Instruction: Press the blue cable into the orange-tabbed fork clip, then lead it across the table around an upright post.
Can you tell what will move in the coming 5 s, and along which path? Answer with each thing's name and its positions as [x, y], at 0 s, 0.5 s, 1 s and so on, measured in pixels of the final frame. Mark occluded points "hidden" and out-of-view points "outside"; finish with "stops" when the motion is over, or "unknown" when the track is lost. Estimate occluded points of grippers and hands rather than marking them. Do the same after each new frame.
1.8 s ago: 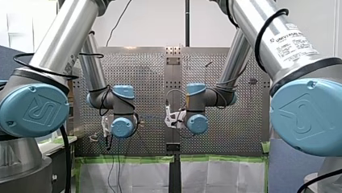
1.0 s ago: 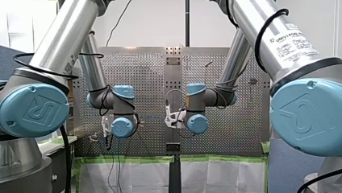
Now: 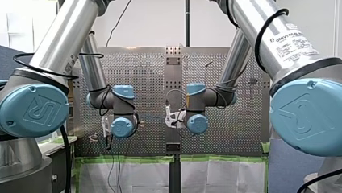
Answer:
robot's left gripper: [134, 118] [134, 118] [134, 118] [134, 118] [134, 118] [134, 118] [134, 118] [133, 118] [131, 118] [131, 114] [123, 121]
robot's right gripper: [183, 114] [183, 114] [183, 114] [183, 114] [183, 114] [183, 114] [183, 114] [184, 115] [185, 131] [184, 125] [175, 116]

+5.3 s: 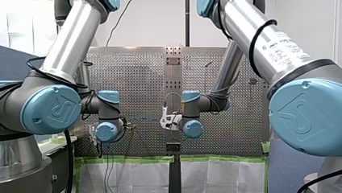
robot's left gripper: [123, 122] [125, 124] [125, 135] [125, 144] [122, 141] [120, 135] [119, 130] [118, 133] [120, 132] stops
robot's right gripper: [176, 117] [176, 126] [181, 126] [181, 128] [180, 128] [180, 133] [179, 132] [179, 132] [180, 132] [183, 132] [186, 130]

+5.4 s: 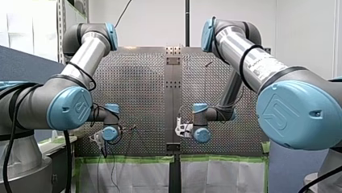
blue cable: [123, 151] [124, 150] [126, 149] [128, 149] [126, 149] [128, 149] [129, 149] [130, 149] [130, 149] [128, 149] [127, 148]
robot's left gripper: [119, 130] [118, 129] [116, 126] [114, 127] [111, 135] [114, 132] [113, 130] [114, 133] [115, 140] [119, 134] [122, 130]
robot's right gripper: [190, 126] [194, 123] [202, 122] [209, 122] [209, 123] [211, 123] [216, 122] [214, 122] [210, 122] [202, 122] [197, 122]

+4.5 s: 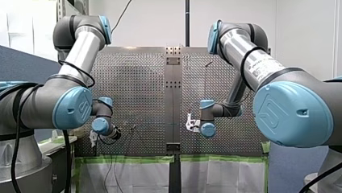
robot's left gripper: [119, 134] [122, 130] [126, 134] [126, 129] [127, 131] [128, 131] [128, 132] [133, 133] [143, 126] [143, 125] [143, 128]

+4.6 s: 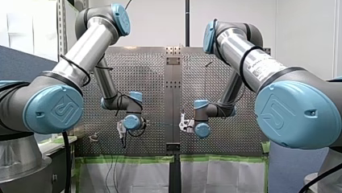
blue cable: [127, 148] [126, 148] [126, 149] [127, 148] [129, 146] [131, 141] [133, 136] [134, 131] [135, 126] [136, 122] [139, 119]
robot's left gripper: [143, 123] [142, 129] [143, 128] [143, 128] [142, 119] [146, 104] [147, 89] [146, 68] [148, 60] [153, 52] [161, 49]
robot's right gripper: [195, 123] [195, 123] [195, 123] [195, 123] [195, 114] [193, 101] [191, 81] [190, 65] [192, 55] [198, 47] [207, 45]

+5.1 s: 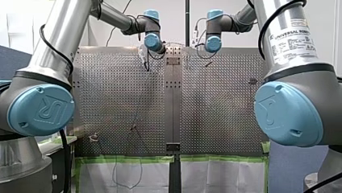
blue cable: [140, 118] [142, 117] [144, 116] [145, 117] [146, 118] [148, 118] [151, 117] [154, 115] [158, 113] [163, 110] [170, 107]
robot's left gripper: [163, 49] [173, 51] [180, 46] [191, 54] [194, 68] [192, 76] [192, 77] [190, 79] stops
robot's right gripper: [209, 45] [218, 46] [225, 47] [230, 49] [232, 59] [234, 73] [235, 86] [238, 99] [240, 113] [243, 127] [252, 137]

